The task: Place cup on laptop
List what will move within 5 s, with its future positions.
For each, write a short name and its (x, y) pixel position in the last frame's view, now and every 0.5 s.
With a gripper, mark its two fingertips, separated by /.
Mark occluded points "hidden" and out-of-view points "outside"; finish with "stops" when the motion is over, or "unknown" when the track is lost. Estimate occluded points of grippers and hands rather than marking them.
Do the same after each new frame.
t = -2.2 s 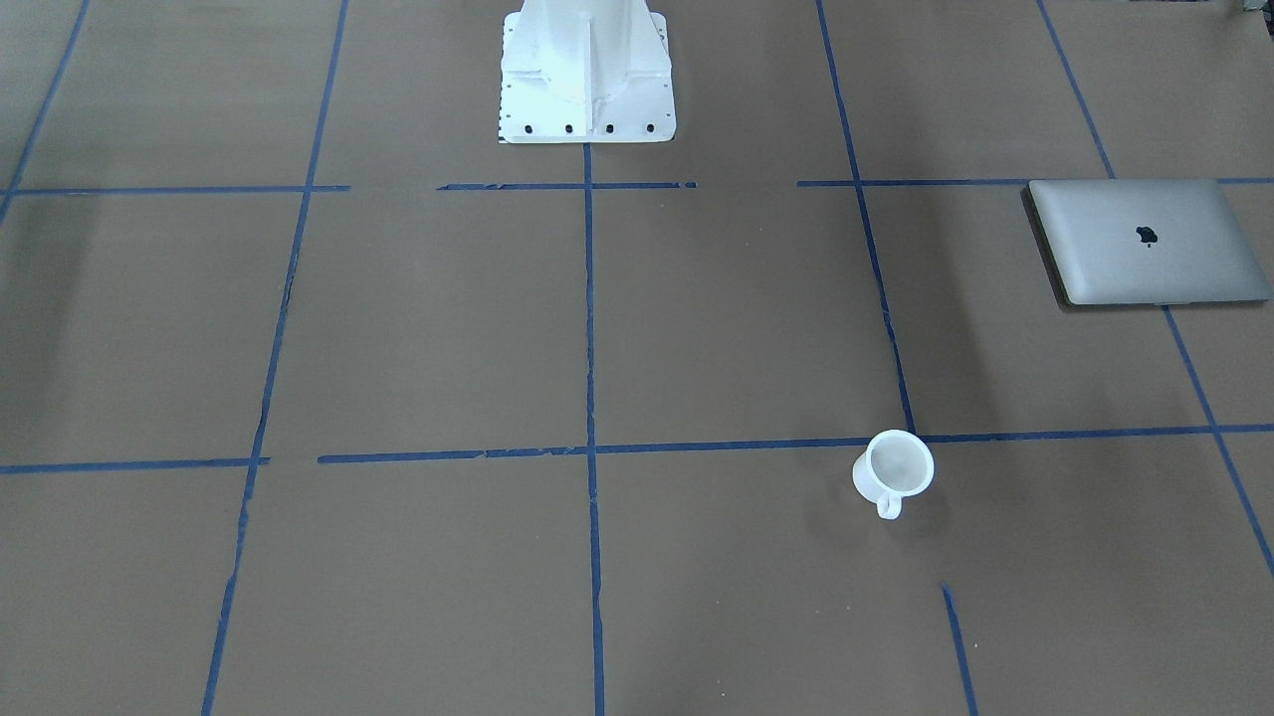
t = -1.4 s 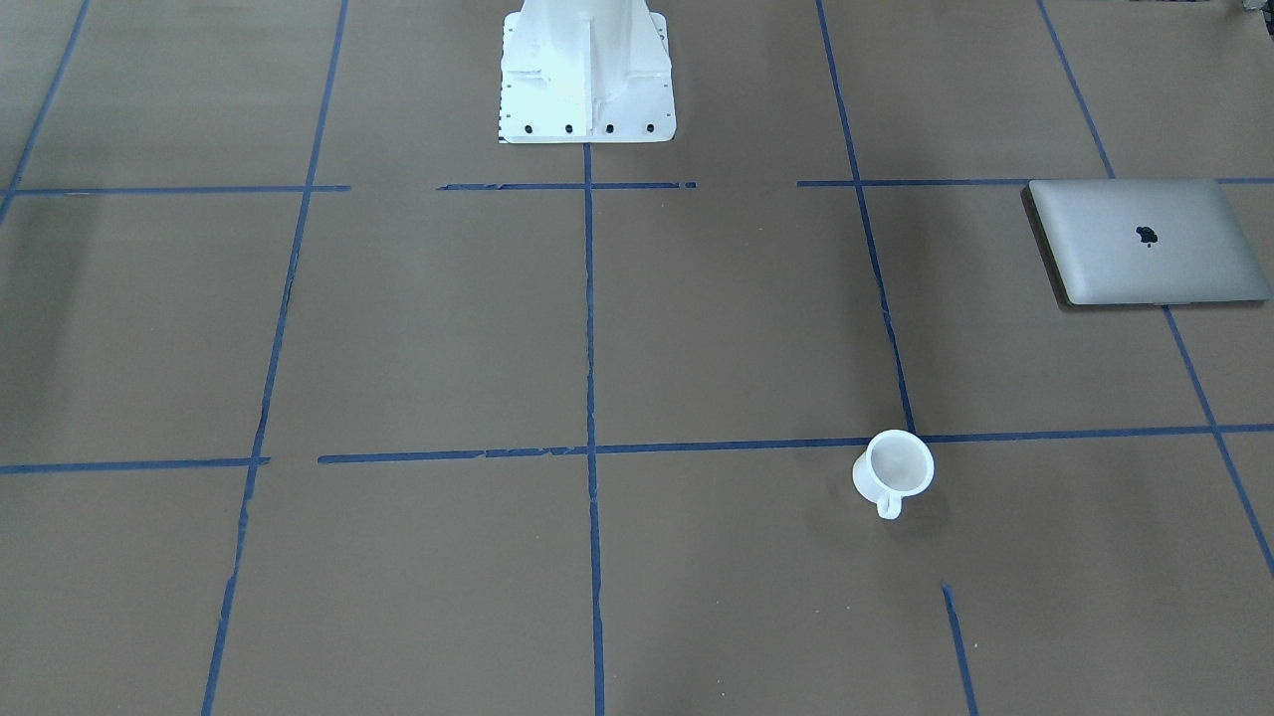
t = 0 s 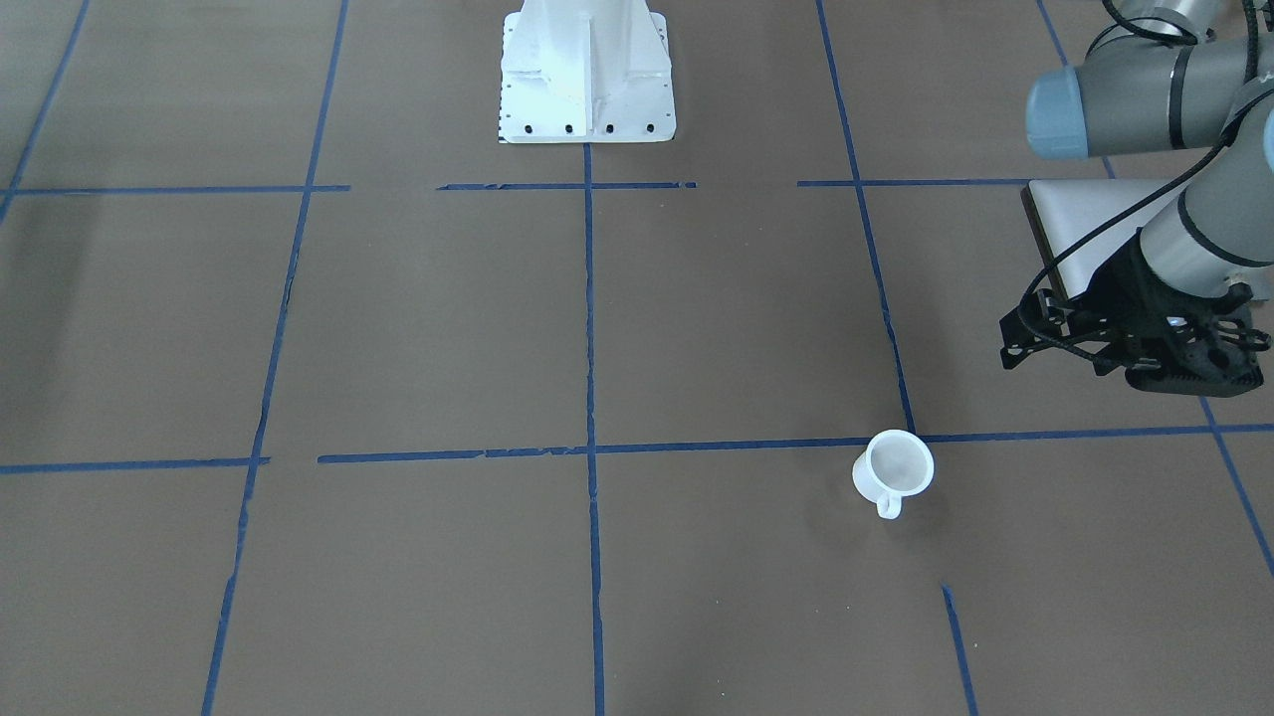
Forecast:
white cup with handle: (892, 471) (892, 471) (892, 471) (892, 471) (892, 471) (892, 471) (919, 466) (995, 439) (1075, 336) (1149, 223) (1171, 215)
robot's left gripper: (1095, 367)/(1010, 360) (1039, 468)/(954, 460) (963, 515)/(885, 505) (938, 516)/(864, 505) (916, 513)/(856, 504) (890, 512)/(863, 508) (907, 526)/(894, 524) (1003, 498)/(989, 497) (1109, 356)/(1096, 356) (1168, 258)/(1156, 258) (1187, 255)/(1177, 255)

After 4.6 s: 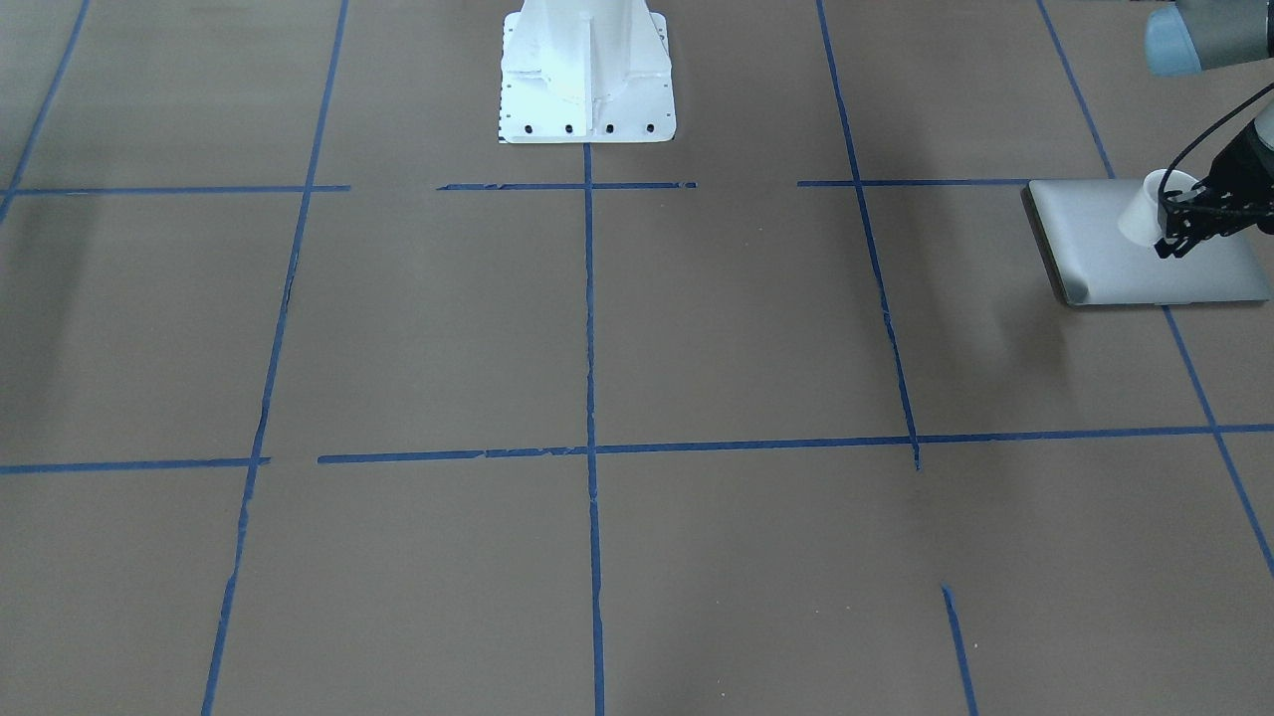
robot's left gripper: (1171, 254)/(1160, 255) (1188, 256)/(1178, 256) (1190, 257)/(1176, 257) (1205, 254)/(1153, 253) (1213, 279)/(1154, 274) outside/(1245, 323) outside outside outside stops

